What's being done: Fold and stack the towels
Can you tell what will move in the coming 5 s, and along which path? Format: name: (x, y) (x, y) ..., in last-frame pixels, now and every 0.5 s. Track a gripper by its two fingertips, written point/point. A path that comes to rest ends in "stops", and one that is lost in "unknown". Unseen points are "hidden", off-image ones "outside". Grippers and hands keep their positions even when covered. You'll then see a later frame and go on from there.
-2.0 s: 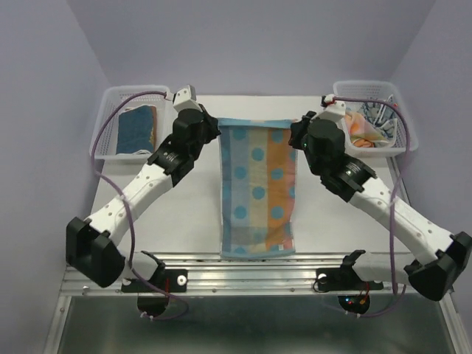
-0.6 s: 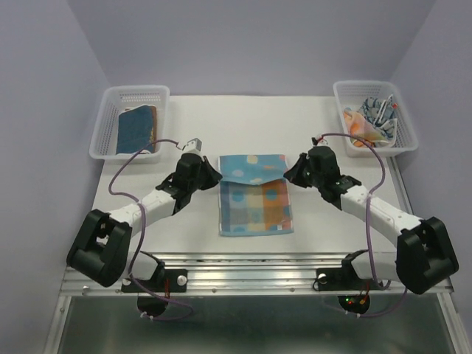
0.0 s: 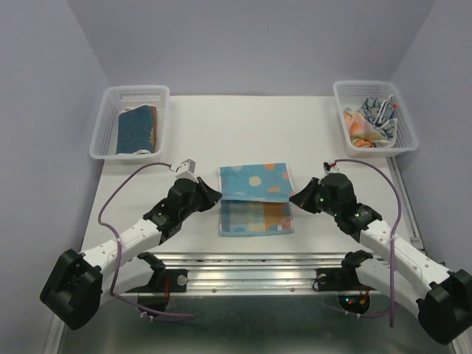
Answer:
blue polka-dot towel: (256, 200) (257, 203) (257, 205) (261, 206) (261, 206) (261, 206) (261, 206) (261, 206) (260, 204) (260, 209) (260, 216)
robot's left gripper: (220, 194)/(220, 194) (221, 210)/(221, 210) (220, 220)/(220, 220) (209, 223)/(225, 219) (216, 182)/(234, 177) (214, 180)/(228, 177) (224, 176)/(224, 176) (224, 175)/(224, 175) (223, 171)/(223, 171) (224, 191)/(224, 191) (222, 212)/(222, 212)
robot's right gripper: (291, 198)/(291, 198) (292, 222)/(292, 222) (288, 234)/(290, 235) (285, 220)/(300, 227) (287, 189)/(308, 197) (285, 178)/(307, 184) (286, 175)/(301, 179) (288, 174)/(294, 175) (290, 171)/(290, 171) (292, 190)/(292, 190) (293, 206)/(293, 206)

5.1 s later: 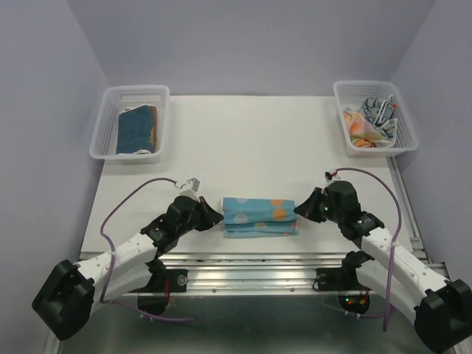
blue polka-dot towel: (260, 218) (260, 219) (260, 219) (260, 219) (262, 219) (265, 218) (242, 200) (221, 177) (209, 160) (175, 169) (137, 171)
robot's left gripper: (222, 216)/(222, 216) (222, 228)/(227, 227) (210, 229)/(228, 224) (209, 223)/(230, 218) (221, 220)/(236, 219) (233, 218)/(233, 218) (214, 185)/(214, 185) (202, 148)/(202, 148) (205, 124)/(205, 124) (164, 139)/(164, 139) (122, 140)/(122, 140)
robot's right gripper: (294, 210)/(294, 210) (292, 221)/(296, 223) (289, 223)/(306, 230) (289, 221)/(308, 229) (289, 223)/(308, 232) (293, 216)/(311, 225) (295, 203)/(313, 212) (297, 202)/(316, 211) (309, 197)/(330, 208) (315, 194)/(336, 207) (314, 192)/(335, 205)

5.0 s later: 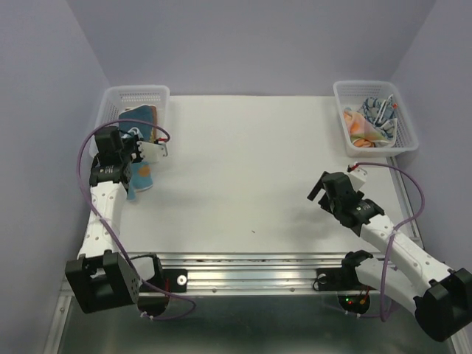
blue polka-dot towel: (137, 171) (139, 156) (140, 142) (134, 137) (132, 133) (133, 131) stops
orange polka-dot towel: (364, 130) (364, 130) (364, 130) (364, 130) (364, 130) (364, 130) (364, 130) (364, 130) (364, 130) (365, 125) (367, 113)
robot's left gripper: (122, 140)/(122, 140) (125, 112)/(125, 112) (131, 107)/(131, 107) (123, 110)/(123, 110) (130, 115)/(130, 115) (128, 104)/(129, 106) (114, 87)/(130, 106) (171, 51)/(193, 79) (157, 116)/(180, 109) (135, 140)/(157, 125) (145, 142)/(166, 129)
robot's right gripper: (314, 192)/(335, 205) (313, 191)/(334, 204) (315, 190)/(336, 203) (318, 178)/(340, 192) (315, 175)/(337, 189) (313, 173)/(334, 186) (311, 169)/(333, 183) (317, 158)/(338, 172) (347, 121)/(367, 136) (347, 106)/(366, 119) (355, 122)/(355, 122)

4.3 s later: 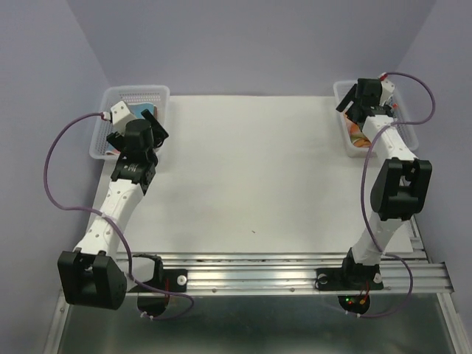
orange polka-dot towel: (364, 130) (366, 118) (368, 106) (334, 100) (270, 131) (243, 161) (245, 159) (250, 151) (254, 142) stops
robot's left gripper: (133, 140)/(155, 126) (139, 139)/(161, 125) (148, 146)/(170, 132) (148, 158)/(168, 144) (150, 169)/(169, 153) (151, 179)/(167, 161) (157, 180)/(173, 163) (168, 178)/(186, 164) (212, 188)/(233, 183) (231, 201)/(254, 200) (241, 199)/(242, 199)
robot's right gripper: (347, 109)/(367, 123) (349, 114)/(363, 124) (365, 106)/(365, 106) (348, 62)/(348, 62) (272, 82)/(272, 82) (240, 147)/(240, 147) (250, 137)/(250, 137) (247, 111)/(253, 111) (264, 131)/(287, 134) (296, 177)/(317, 186) (294, 179)/(314, 188)

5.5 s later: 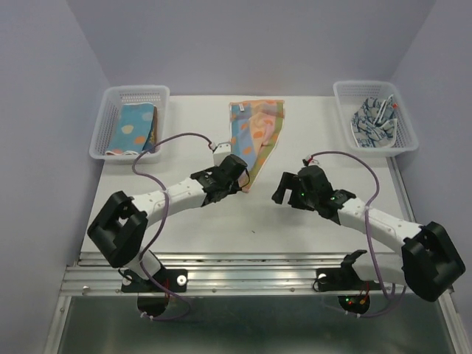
orange polka-dot towel: (254, 142) (254, 141) (253, 140) (253, 140) (254, 149) (255, 167) (256, 178) (257, 170) (256, 162) stops
robot's left gripper: (233, 184)/(233, 184) (220, 168)/(220, 168) (217, 174)/(217, 174) (217, 174)/(217, 174) (216, 178)/(216, 178) (214, 198)/(214, 198) (217, 224)/(217, 224) (225, 169)/(225, 169) (227, 141)/(227, 141) (228, 130)/(228, 130) (230, 134)/(230, 134)
robot's right gripper: (273, 196)/(294, 201) (239, 185)/(259, 189) (241, 189)/(257, 192) (246, 188)/(252, 190) (260, 196)/(260, 196) (281, 212)/(281, 212) (286, 229)/(286, 229) (288, 187)/(288, 187) (293, 152)/(293, 152) (291, 140)/(291, 140) (293, 138)/(293, 138)

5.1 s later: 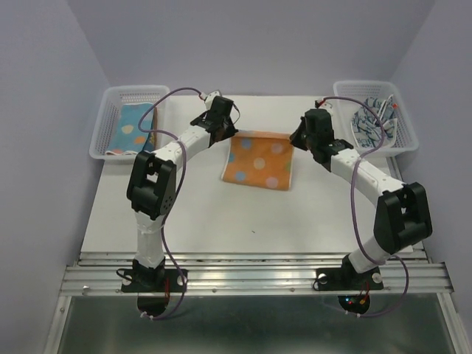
orange polka-dot towel: (259, 160) (257, 158) (256, 156) (257, 156) (257, 155) (257, 155) (258, 156) (257, 175) (259, 174) (256, 166) (255, 164)
robot's left gripper: (231, 132)/(231, 132) (232, 122)/(232, 122) (232, 123)/(232, 123) (216, 135)/(236, 130) (204, 172)/(225, 166) (211, 172)/(229, 166) (225, 171)/(225, 171) (224, 194)/(224, 194) (228, 182)/(228, 182) (222, 158)/(222, 158) (224, 151)/(224, 151)
robot's right gripper: (294, 136)/(294, 136) (291, 143)/(291, 143) (291, 139)/(291, 139) (287, 132)/(305, 139) (284, 177)/(301, 184) (280, 180)/(292, 186) (284, 184)/(286, 185) (290, 198)/(290, 198) (295, 196)/(295, 196) (290, 162)/(290, 162) (290, 158)/(290, 158)

